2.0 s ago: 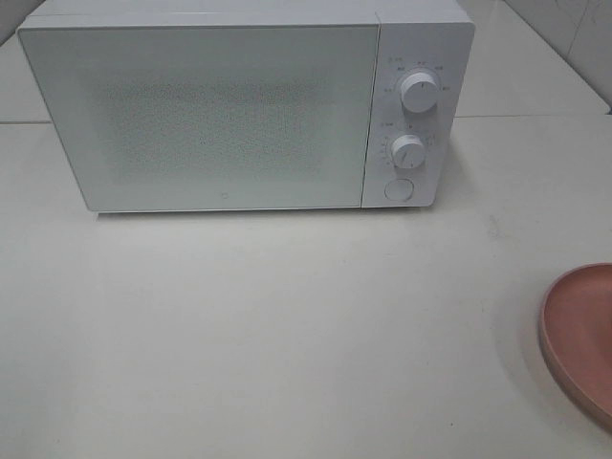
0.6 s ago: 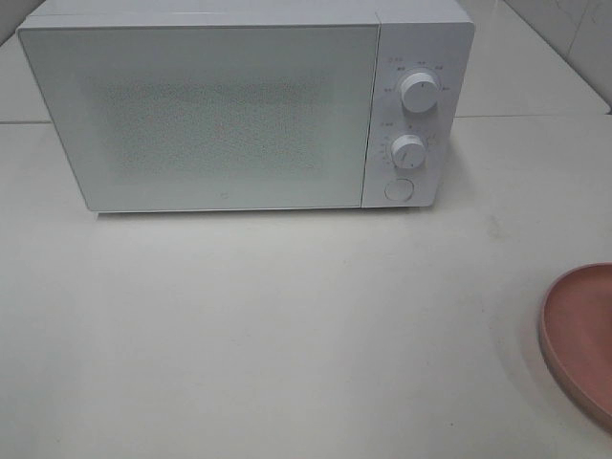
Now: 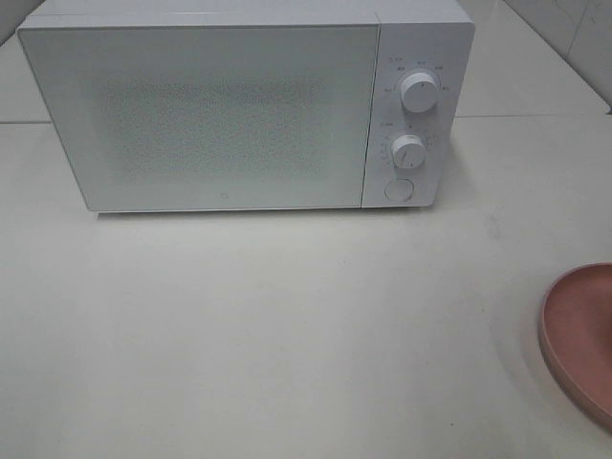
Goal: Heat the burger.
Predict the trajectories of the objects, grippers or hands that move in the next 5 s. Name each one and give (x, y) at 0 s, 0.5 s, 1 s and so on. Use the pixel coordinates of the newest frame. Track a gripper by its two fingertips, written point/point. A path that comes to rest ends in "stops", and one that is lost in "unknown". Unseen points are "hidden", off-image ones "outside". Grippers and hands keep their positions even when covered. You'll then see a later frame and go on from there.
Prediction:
black gripper: outside outside outside (566, 153)/(580, 168) (564, 182)/(578, 196) (493, 176)/(509, 176) (491, 186)/(507, 185) (489, 195)/(505, 194) (484, 206)/(499, 203) (467, 220)/(477, 216) (450, 234)/(455, 228)

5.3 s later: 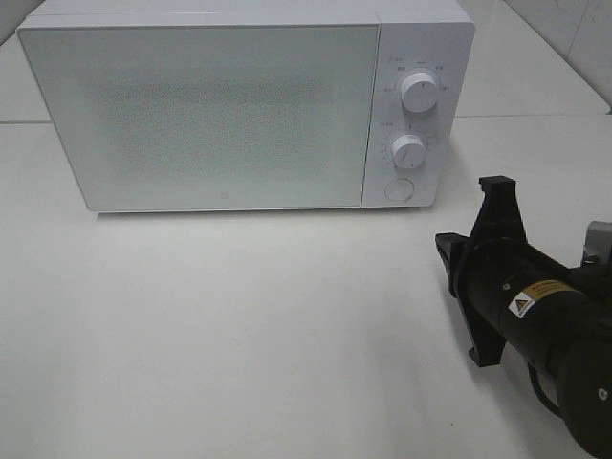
white microwave door: (212, 117) (212, 117) (212, 117) (212, 117) (212, 117) (212, 117) (212, 117) (212, 117) (209, 127) (186, 164) (121, 213)
black gripper: (440, 243)/(442, 235) (420, 221)/(422, 213) (418, 202)/(420, 194) (401, 198)/(403, 190) (402, 193)/(404, 186) (401, 193)/(402, 186) (399, 193)/(401, 186) stops

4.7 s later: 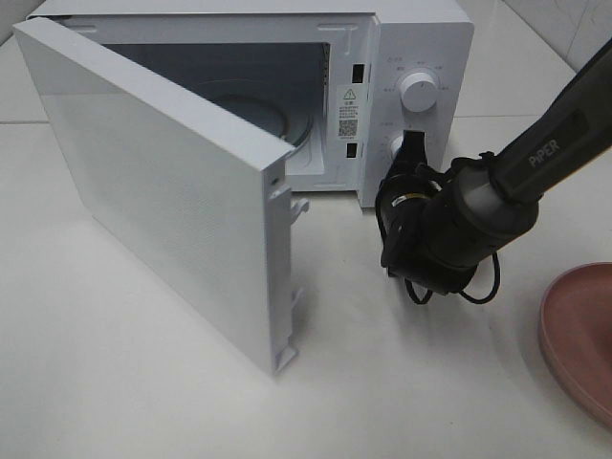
white microwave door: (166, 186) (90, 231) (59, 241) stops
black gripper: (395, 191)/(397, 184) (396, 191)/(398, 184) (394, 186)/(396, 178) (385, 193)/(389, 187) (377, 201)/(382, 196) (363, 244)/(373, 243) (390, 299)/(411, 294) (445, 322)/(482, 315) (505, 338)/(558, 328) (534, 335)/(587, 324) (534, 333)/(597, 317)

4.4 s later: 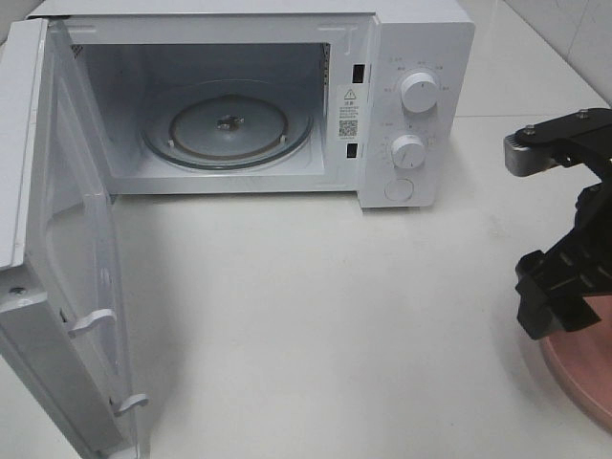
pink plate: (585, 340) (585, 340) (585, 340) (585, 340) (585, 340) (585, 340) (586, 342) (592, 342) (601, 340) (609, 340) (608, 340)
black gripper: (534, 335)/(585, 325) (534, 333)/(595, 318) (534, 332)/(606, 312) (527, 341)/(609, 318) (516, 367)/(595, 348) (514, 372)/(591, 352) (520, 373)/(585, 357) (537, 371)/(585, 359) (568, 366)/(594, 357) (593, 363)/(601, 357) (584, 367)/(593, 359)

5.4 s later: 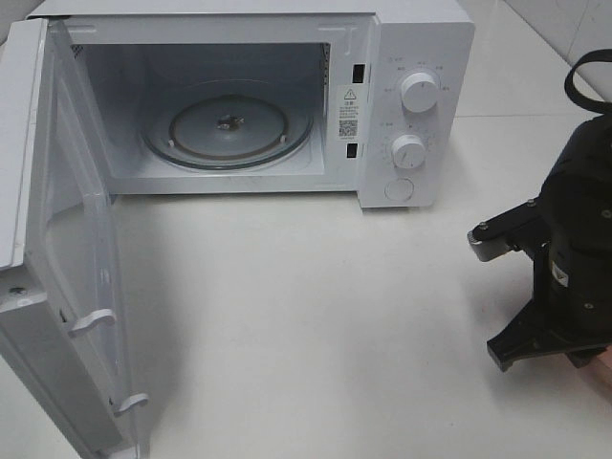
pink plate: (606, 340) (605, 339) (605, 337) hidden hidden hidden hidden hidden (578, 277) (552, 264) (519, 257)
burger: hidden hidden hidden hidden hidden hidden hidden hidden (592, 228) (566, 210) (522, 204)
black gripper: (579, 365)/(588, 356) (576, 368)/(586, 356) (576, 370)/(585, 357) (599, 348)/(605, 335) (602, 349)/(608, 335) (600, 352)/(606, 337) (602, 334)/(606, 317) (603, 316)/(606, 298) (603, 293)/(605, 274) (595, 250)/(598, 227) (564, 232)/(567, 210)

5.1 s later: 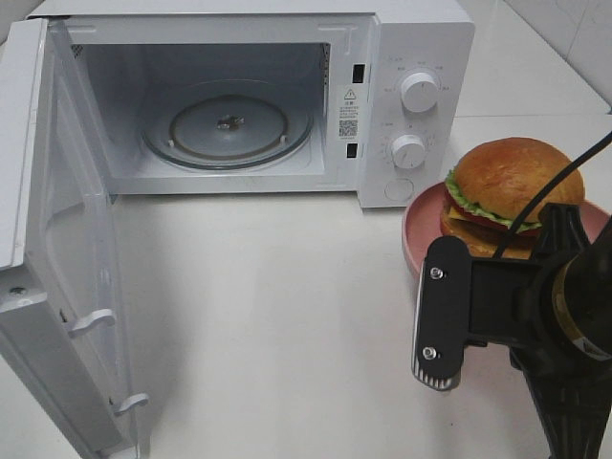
pink plate: (512, 256) (463, 252) (426, 252) (393, 253) (364, 261) (350, 239) (309, 234) (284, 208) (259, 183) (237, 159) (231, 147)
burger: (513, 203) (448, 199) (401, 200) (361, 203) (327, 216) (316, 195) (278, 192) (260, 166) (242, 141) (226, 118) (217, 104)
black gripper: (557, 229)/(559, 208) (511, 223)/(512, 202) (473, 225)/(472, 205) (438, 229)/(435, 210) (415, 239)/(411, 220) (396, 204)/(392, 187) (351, 189)/(347, 173) (321, 165)/(318, 149) (292, 140)/(289, 125) (265, 118)/(263, 103) (245, 109)/(243, 94)

